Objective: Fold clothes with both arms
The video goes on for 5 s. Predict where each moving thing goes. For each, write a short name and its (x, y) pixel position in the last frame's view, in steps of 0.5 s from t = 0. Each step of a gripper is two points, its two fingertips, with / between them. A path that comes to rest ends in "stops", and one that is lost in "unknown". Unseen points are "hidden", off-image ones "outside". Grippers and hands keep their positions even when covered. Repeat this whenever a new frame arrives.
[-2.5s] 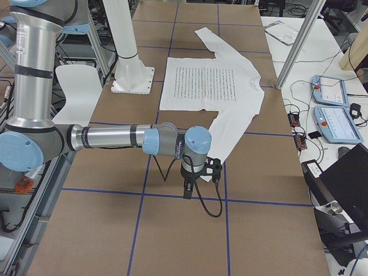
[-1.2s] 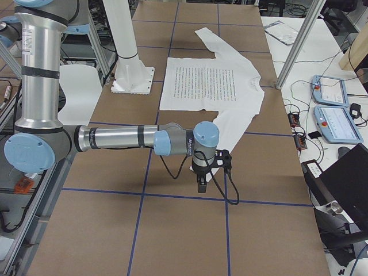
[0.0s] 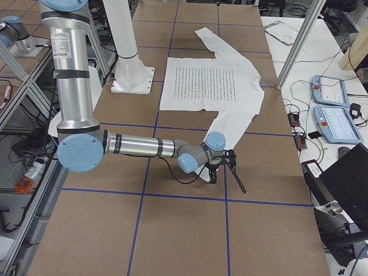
white long-sleeved shirt: (218, 92) (218, 92) (218, 92) (218, 92) (218, 91) (217, 89) (216, 86) (215, 83) (215, 82) stops
robot's right gripper: (210, 165)/(212, 181) (207, 167)/(209, 183) (205, 171)/(206, 184) (206, 174)/(206, 178) (208, 169)/(208, 169) (216, 144)/(216, 145) (226, 102)/(226, 102) (229, 71)/(229, 71) (228, 47)/(228, 47) (220, 43)/(220, 43) (219, 52)/(219, 53)

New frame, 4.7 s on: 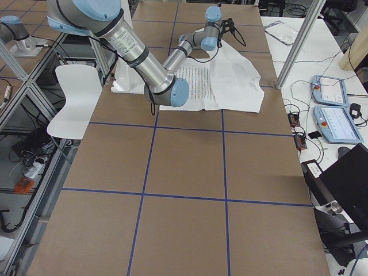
robot's left gripper: (221, 2)/(219, 7) (221, 2)/(220, 7) (222, 2)/(221, 7) (223, 2)/(222, 7) (225, 7)/(225, 12) (215, 17)/(215, 22) (207, 24)/(207, 28) (206, 26)/(206, 30) stops
robot's right gripper: (219, 45)/(219, 45) (219, 55)/(220, 55) (216, 54)/(216, 55) (212, 48)/(214, 56) (213, 52)/(214, 62) (215, 73)/(216, 83) (214, 90)/(217, 101) (214, 96)/(217, 107) stops

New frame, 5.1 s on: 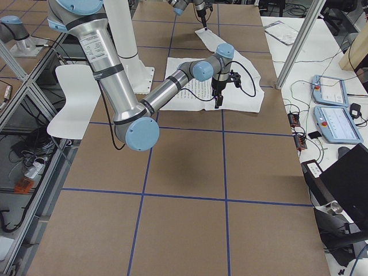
robot's left gripper: (205, 27)/(206, 31) (205, 27)/(206, 31) (205, 28)/(205, 30) (205, 29)/(206, 30) (206, 29)/(206, 29) (210, 27)/(210, 27) (218, 26)/(218, 26) (225, 31)/(225, 31) (231, 41)/(231, 41) (221, 53)/(221, 53) (223, 71)/(223, 71)
robot's right gripper: (213, 96)/(216, 108) (213, 96)/(216, 108) (213, 96)/(216, 108) (213, 97)/(216, 108) (214, 98)/(217, 110) (215, 108)/(218, 120) (215, 127)/(218, 141) (212, 138)/(216, 152) (211, 139)/(214, 154) (210, 141)/(213, 155) (212, 146)/(216, 161)

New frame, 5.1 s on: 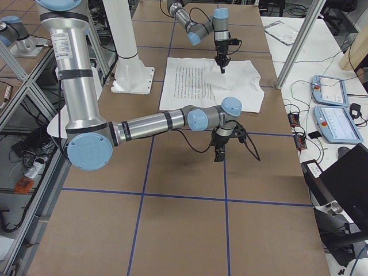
robot's left gripper: (223, 74)/(223, 74) (214, 88)/(214, 88) (210, 89)/(214, 90) (206, 81)/(212, 82) (202, 60)/(205, 62) (197, 49)/(197, 52) (195, 44)/(194, 48) stops
robot's right gripper: (213, 146)/(216, 161) (215, 141)/(219, 156) (219, 134)/(223, 149) (217, 122)/(220, 137) (203, 109)/(204, 123) (190, 102)/(189, 115) (172, 97)/(169, 109) (165, 100)/(161, 111) (164, 102)/(161, 111) stops

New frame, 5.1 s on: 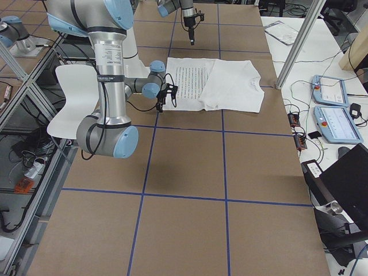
robot's left gripper: (193, 42)/(193, 46) (193, 43)/(193, 46) (193, 43)/(193, 46) (193, 43)/(192, 47) (180, 53)/(180, 57) (171, 56)/(172, 62) stops
robot's right gripper: (164, 105)/(161, 112) (163, 105)/(161, 112) (162, 108)/(162, 109) (162, 105)/(162, 105) (164, 102)/(164, 103) (166, 100)/(166, 101) (167, 99)/(167, 99) (167, 99)/(167, 100) stops

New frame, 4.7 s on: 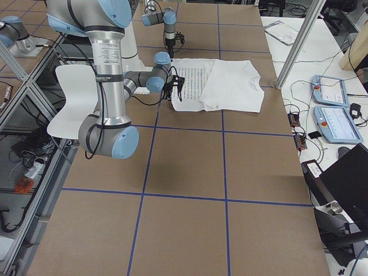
white long-sleeved shirt: (216, 85) (216, 85) (216, 85) (217, 85) (218, 85) (219, 85) (222, 85) (226, 84) (229, 84) (231, 83) (233, 83)
robot's left gripper: (170, 58)/(171, 62) (170, 58)/(171, 62) (170, 59)/(171, 61) (170, 60)/(170, 60) (171, 58)/(171, 58) (177, 55)/(177, 55) (187, 49)/(187, 49) (197, 46)/(198, 46) (214, 42)/(214, 43) (229, 45)/(229, 45) (237, 47)/(237, 47)
robot's right gripper: (170, 100)/(170, 101) (170, 100)/(170, 101) (171, 100)/(170, 101) (171, 100)/(171, 101) (172, 99)/(172, 100) (176, 96)/(175, 97) (186, 94)/(185, 95) (201, 89)/(201, 90) (219, 85)/(218, 86) (230, 88)/(229, 88) (237, 87)/(237, 87)

